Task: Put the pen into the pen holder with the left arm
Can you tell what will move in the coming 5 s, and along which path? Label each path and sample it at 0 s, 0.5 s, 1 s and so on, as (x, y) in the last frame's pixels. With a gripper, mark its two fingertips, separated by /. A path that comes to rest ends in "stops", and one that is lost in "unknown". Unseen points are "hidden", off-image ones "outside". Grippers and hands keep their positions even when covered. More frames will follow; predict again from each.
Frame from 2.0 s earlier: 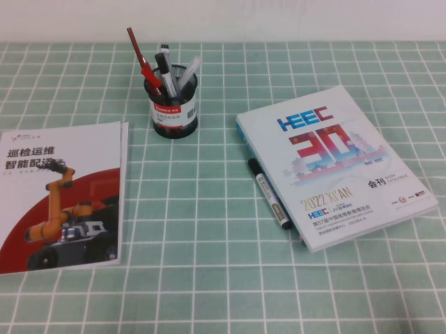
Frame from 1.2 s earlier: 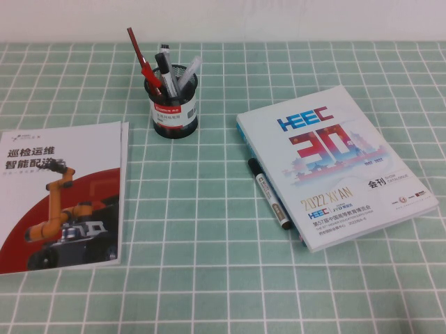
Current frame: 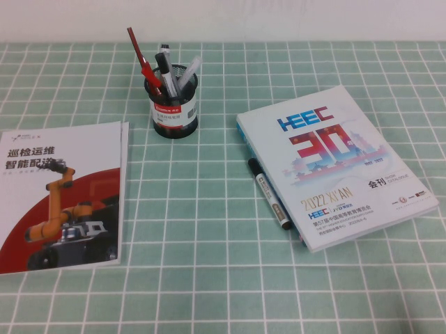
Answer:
robot's left gripper: outside (43, 233)/(44, 233) (152, 168)/(152, 168) (241, 177)/(241, 177) (269, 187)/(272, 187) (250, 184)/(277, 186) (242, 183)/(268, 185) (241, 184)/(263, 186) (239, 194)/(260, 196) (254, 181)/(267, 182) (263, 190)/(269, 190)

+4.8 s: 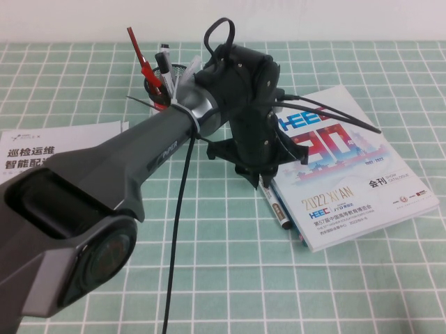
robot's left gripper: (261, 183)/(266, 183) (267, 193)/(273, 193) (270, 196)/(275, 196) (263, 190)/(268, 191) (265, 190)/(269, 191) (266, 190)/(268, 190) (268, 190)/(268, 190) (246, 192)/(246, 192) (264, 195)/(264, 195) (273, 197)/(273, 197) (254, 208)/(254, 208)

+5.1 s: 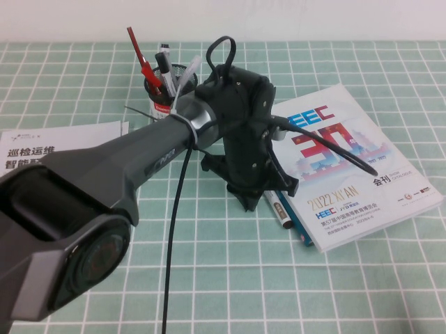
white marker pen with black cap: (271, 193) (271, 193) (271, 193) (270, 193) (271, 193) (271, 193) (271, 193) (271, 193) (267, 194) (259, 187) (255, 165)
robot's left gripper: (252, 206)/(252, 206) (274, 197)/(274, 197) (273, 199)/(273, 199) (266, 198)/(266, 198) (265, 185)/(265, 185) (248, 180)/(271, 181) (249, 196)/(273, 195) (250, 195)/(274, 194) (253, 196)/(277, 194) (255, 199)/(270, 199) (249, 195)/(256, 196)

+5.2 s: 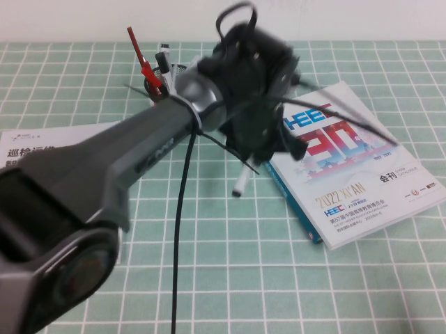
white marker pen with black cap: (253, 156) (278, 109) (292, 76) (283, 72) (238, 51) (189, 35) (188, 42) (181, 46) (183, 52) (182, 56) (178, 75)
robot's left gripper: (249, 160)/(256, 163) (273, 113)/(281, 116) (289, 67)/(297, 70) (279, 83)/(287, 87) (223, 55)/(232, 58) (186, 24)/(194, 27) (187, 42)/(194, 45) (177, 42)/(184, 44) (179, 49)/(186, 51) (179, 53)/(186, 55) (173, 58)/(191, 62)

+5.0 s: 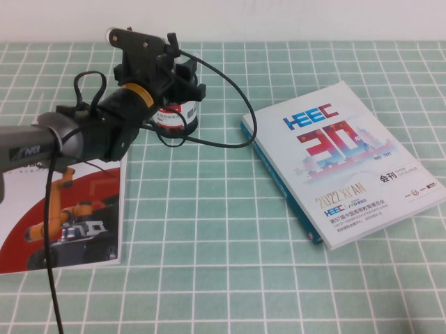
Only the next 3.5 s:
robot's left gripper: (173, 58)/(191, 62) (158, 24)/(181, 29) (152, 1)/(153, 1) (72, 133)/(72, 133) (60, 194)/(60, 194) outside outside unknown

